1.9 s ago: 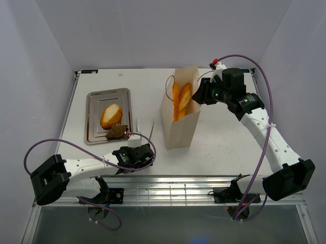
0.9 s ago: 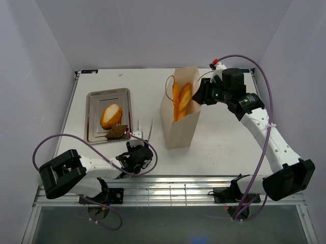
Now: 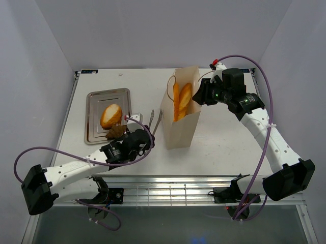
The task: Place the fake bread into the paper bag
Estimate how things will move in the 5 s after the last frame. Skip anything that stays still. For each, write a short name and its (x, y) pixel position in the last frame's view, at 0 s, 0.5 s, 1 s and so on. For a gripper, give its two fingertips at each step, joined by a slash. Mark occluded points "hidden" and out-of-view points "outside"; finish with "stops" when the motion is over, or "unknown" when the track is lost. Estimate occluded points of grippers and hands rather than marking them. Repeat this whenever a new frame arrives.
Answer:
metal tongs: (150, 130) (127, 122) (116, 128) (111, 140) (116, 151) (133, 167) (134, 167) (136, 167) (145, 169) (149, 169) (151, 169)
robot's left gripper: (146, 138)/(153, 137) (120, 127)/(126, 124) (115, 134)/(118, 132) (108, 147)/(113, 144) (105, 155)/(114, 148) (112, 162)/(123, 154) (122, 166)/(131, 159) (128, 166)/(134, 161) (130, 168)/(138, 163) (129, 172)/(139, 166) (140, 167)/(156, 166)
robot's right gripper: (193, 98)/(199, 97) (193, 98)/(199, 97) (193, 98)/(199, 97) (193, 98)/(198, 97) (192, 98)/(198, 97) (192, 100)/(198, 99) (192, 99)/(198, 99) (192, 99)/(198, 98) (194, 101)/(200, 100) (195, 101)/(201, 100) (198, 102)/(205, 101)

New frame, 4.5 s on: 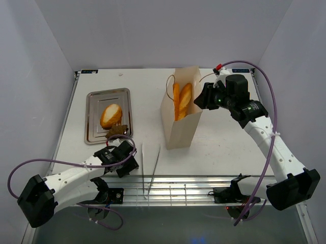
metal tongs: (149, 169) (151, 169) (150, 167) (148, 164) (145, 162) (143, 161) (143, 153) (147, 150) (148, 151) (149, 151) (146, 151)
robot's left gripper: (129, 173)/(137, 167) (139, 166)/(154, 164) (141, 170)/(157, 171) (137, 162)/(151, 161) (140, 159)/(150, 158) (139, 161)/(147, 159) (138, 149)/(146, 148) (142, 148)/(153, 149) (140, 147)/(155, 149) (142, 155)/(157, 154) (141, 154)/(148, 153)

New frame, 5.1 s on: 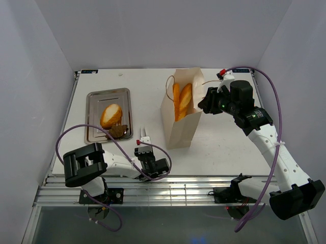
metal tongs: (145, 151) (144, 142) (135, 126) (116, 133) (111, 144) (109, 147) (109, 145) (111, 143) (114, 142) (116, 141) (117, 143)
robot's left gripper: (142, 154)/(148, 153) (141, 146)/(148, 145) (131, 131)/(139, 128) (111, 136)/(118, 131) (108, 150)/(114, 143) (107, 157)/(113, 148) (109, 152)/(114, 142) (111, 151)/(115, 141) (115, 149)/(118, 139) (117, 149)/(119, 138) (117, 150)/(120, 139)

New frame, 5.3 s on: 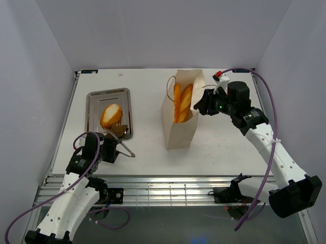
metal tongs: (117, 144) (126, 146) (126, 145) (126, 145) (126, 145) (126, 146) (124, 148) (123, 148) (123, 146) (120, 143) (119, 141)
robot's left gripper: (118, 152)/(120, 140) (117, 146)/(119, 139) (119, 153)/(126, 137) (129, 153)/(138, 139) (131, 155)/(139, 142) (133, 156)/(138, 144) (132, 157)/(135, 149) (129, 158)/(132, 152) (132, 154)/(137, 148) (133, 142)/(138, 135) (126, 146)/(131, 138)

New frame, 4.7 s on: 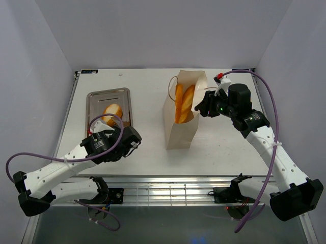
metal tongs: (118, 141) (121, 141) (124, 140) (127, 138) (128, 139) (128, 139) (131, 117) (133, 94) (150, 85) (167, 111) (162, 113)
brown croissant: (121, 129) (124, 129) (124, 129) (124, 128) (125, 127) (126, 126) (134, 96) (143, 62) (170, 45) (190, 83) (184, 86)
robot's left gripper: (128, 144)/(133, 137) (126, 150)/(132, 142) (130, 151)/(136, 144) (133, 149)/(138, 142) (132, 150)/(136, 145) (132, 149)/(135, 145) (128, 143)/(131, 138) (134, 113)/(138, 110) (144, 105)/(147, 104) (161, 130)/(164, 129) (156, 130)/(158, 129)

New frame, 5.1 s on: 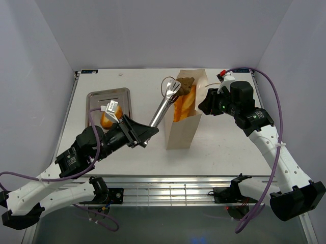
metal tongs: (161, 113) (165, 114) (146, 100) (118, 103) (113, 135) (123, 147) (133, 152) (141, 155) (139, 159) stops
brown croissant: (183, 87) (188, 110) (188, 112) (188, 113) (188, 115) stops
robot's left gripper: (156, 131)/(159, 129) (156, 130)/(159, 129) (140, 113)/(142, 112) (101, 106)/(103, 104) (114, 139)/(118, 137) (116, 147)/(121, 143) (123, 155)/(127, 150) (125, 164)/(130, 158) (122, 165)/(130, 157) (134, 155)/(145, 153) (152, 154)/(162, 160)

